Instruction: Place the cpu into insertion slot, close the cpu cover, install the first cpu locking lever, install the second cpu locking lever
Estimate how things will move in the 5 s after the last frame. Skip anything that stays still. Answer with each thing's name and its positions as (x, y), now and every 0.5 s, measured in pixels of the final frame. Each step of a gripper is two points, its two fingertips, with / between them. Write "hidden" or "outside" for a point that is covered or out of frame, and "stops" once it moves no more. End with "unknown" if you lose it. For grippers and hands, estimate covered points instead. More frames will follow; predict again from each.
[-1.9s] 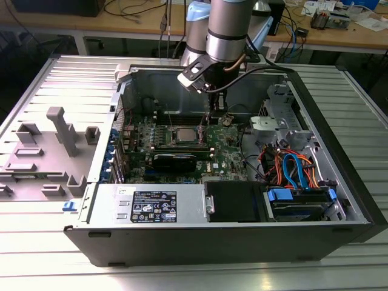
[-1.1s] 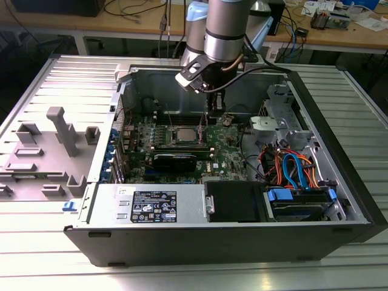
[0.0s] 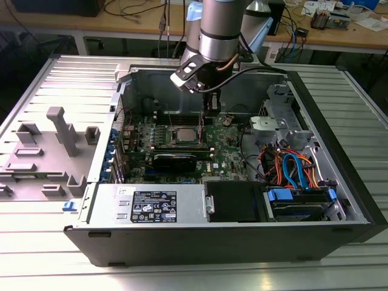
metal CPU socket cover: (199, 129) (192, 132) (187, 135) stops
gripper: (207, 123)/(207, 123) (206, 123)/(206, 123) (206, 123)/(206, 123) (206, 123)/(206, 123) (203, 123)/(203, 123) (198, 123)/(198, 123) (193, 123)/(193, 123) (192, 123)/(192, 123) (192, 123)/(192, 123) (183, 125)/(183, 125) (180, 129)/(180, 129)

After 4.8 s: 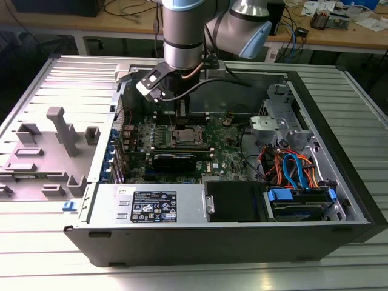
gripper: (181, 128)/(181, 128) (180, 129)/(180, 129) (180, 129)/(180, 129) (178, 130)/(178, 130) (176, 133)/(176, 132) stops

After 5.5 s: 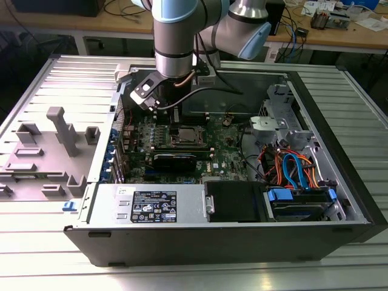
gripper: (174, 133)/(174, 133) (182, 134)/(182, 134) (186, 134)/(186, 134) (187, 134)/(187, 134) (187, 134)/(187, 134) (187, 134)/(187, 134) (188, 134)/(188, 134) (188, 134)/(188, 134) (189, 134)/(189, 134) (189, 134)/(189, 133) (189, 131)/(189, 131)

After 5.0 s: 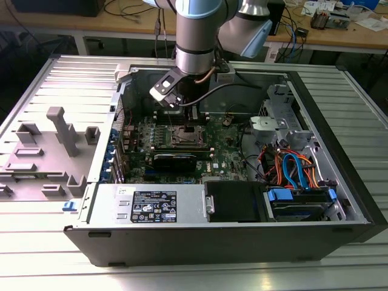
gripper: (189, 131)/(189, 131) (189, 129)/(189, 129) (189, 129)/(189, 129) (190, 129)/(189, 129) (190, 128)/(190, 128) (190, 126)/(190, 126) (190, 126)/(190, 126) (190, 126)/(190, 126) (190, 123)/(190, 123) stops

